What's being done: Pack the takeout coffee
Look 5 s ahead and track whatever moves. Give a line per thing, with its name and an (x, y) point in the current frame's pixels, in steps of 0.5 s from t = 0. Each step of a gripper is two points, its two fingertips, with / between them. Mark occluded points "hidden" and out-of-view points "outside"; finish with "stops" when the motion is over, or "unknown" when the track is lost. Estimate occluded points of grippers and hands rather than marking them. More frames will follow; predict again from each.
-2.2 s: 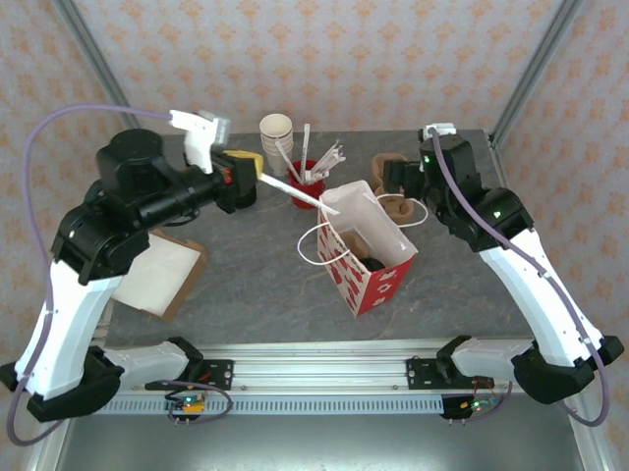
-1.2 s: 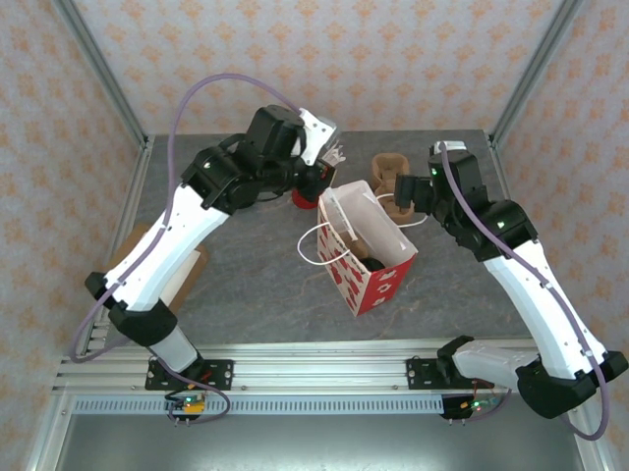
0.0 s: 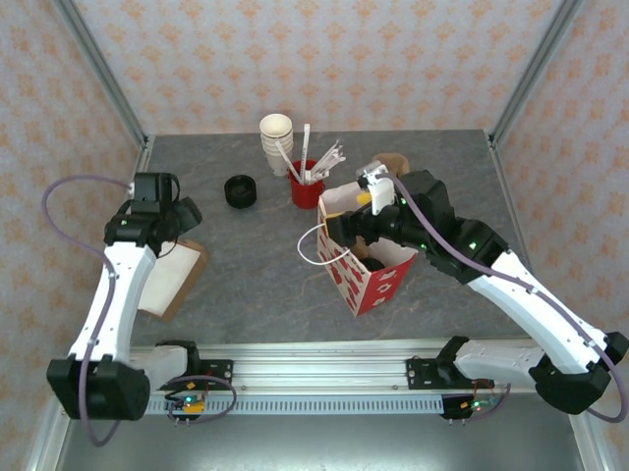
white paper napkin: (153, 273) (153, 273) (153, 273) (153, 273) (153, 273) (152, 271) (140, 241) (189, 215) (253, 193) (307, 177) (319, 191)
robot's left gripper: (169, 224)/(190, 212) (156, 266)/(176, 250) (166, 270)/(184, 255) (168, 269)/(179, 259) (167, 263)/(175, 256) (168, 258)/(170, 257) (147, 232)/(147, 232) (148, 172)/(148, 172) (260, 146)/(260, 146) (294, 169)/(294, 169) (301, 180)/(301, 180)
robot's right gripper: (328, 218)/(357, 200) (326, 218)/(355, 198) (324, 218)/(353, 199) (322, 219)/(350, 199) (320, 220)/(348, 201) (318, 221)/(347, 203) (321, 215)/(351, 198) (335, 193)/(371, 180) (333, 181)/(367, 172) (380, 174)/(414, 164) (389, 158)/(430, 150)

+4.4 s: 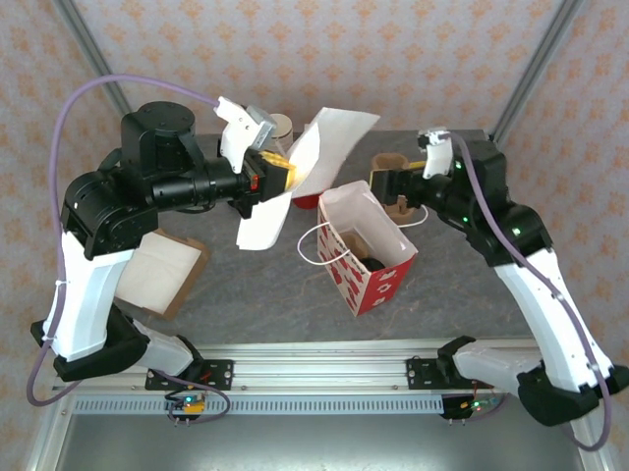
white paper napkin: (305, 175) (317, 188) (331, 200) (354, 209) (371, 226) (378, 232) (377, 235) (371, 233) (371, 234) (371, 239) (371, 245)
robot's left gripper: (295, 168)/(295, 168) (299, 177)/(299, 177) (329, 176)/(329, 176) (369, 215)/(369, 215) (374, 215)/(374, 215) (393, 211)/(394, 223) (385, 203)/(390, 238) (364, 207)/(372, 244) (340, 198)/(354, 235) (332, 198)/(348, 233) (331, 199)/(348, 233)
robot's right gripper: (375, 173)/(409, 167) (382, 165)/(420, 153) (436, 141)/(481, 148) (439, 144)/(484, 153) (440, 145)/(485, 154) (438, 149)/(483, 158) (429, 165)/(471, 173) (398, 206)/(429, 208) (401, 221)/(406, 221) (410, 214)/(433, 217) (407, 220)/(427, 233)

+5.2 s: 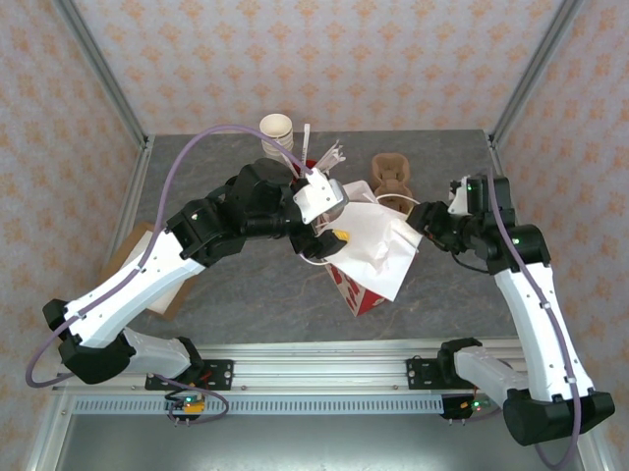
white paper napkin: (371, 247) (378, 246) (384, 245) (382, 244) (384, 243) (384, 243) (388, 238) (394, 220) (404, 200) (407, 188) (408, 184)
red and white paper bag: (367, 247) (379, 246) (391, 244) (385, 241) stops
robot's left gripper: (331, 199)/(347, 233) (330, 200)/(347, 234) (325, 196)/(344, 227) (324, 182)/(348, 203) (335, 179)/(359, 197) (331, 174)/(355, 192) (326, 172)/(351, 190) (318, 169)/(343, 187) stops
robot's right gripper: (409, 218)/(421, 227) (416, 219)/(416, 220) (419, 200)/(419, 200) (424, 209)/(424, 209) (425, 223)/(432, 228) (429, 228)/(433, 230) (433, 220)/(433, 220) (439, 187)/(439, 187) (438, 157)/(438, 157) (444, 145)/(445, 145) (445, 143)/(445, 143)

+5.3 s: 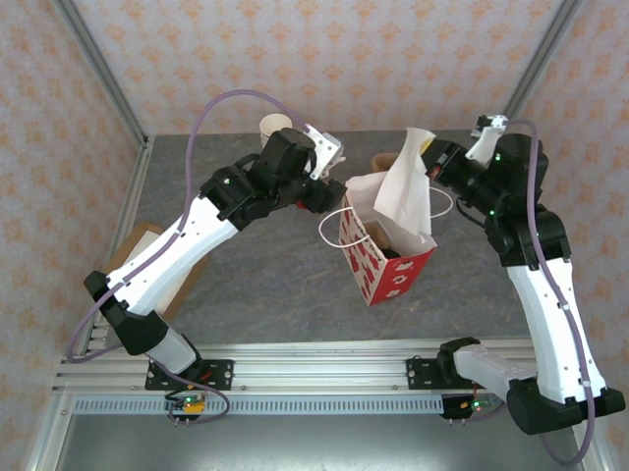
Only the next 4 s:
white paper napkin: (406, 187) (394, 204) (393, 217) (390, 222) (387, 224) (387, 224) (386, 224) (379, 217) (374, 211)
red and white paper bag: (385, 239) (385, 239) (385, 239) (385, 239) (385, 239) (385, 239) (385, 239) (378, 234) (373, 231)
robot's left gripper: (313, 167)/(338, 185) (311, 170)/(336, 188) (305, 175)/(330, 193) (286, 185)/(312, 201) (264, 197)/(294, 212) (184, 224)/(223, 219) (183, 229)/(219, 225) (189, 221)/(224, 218) (191, 220)/(225, 218)
robot's right gripper: (425, 145)/(425, 145) (405, 196)/(405, 196) (416, 211)/(433, 215) (387, 216)/(393, 217) (392, 214)/(411, 214) (486, 213)/(525, 235) (458, 229)/(489, 248) (444, 218)/(476, 233) (436, 213)/(468, 225)

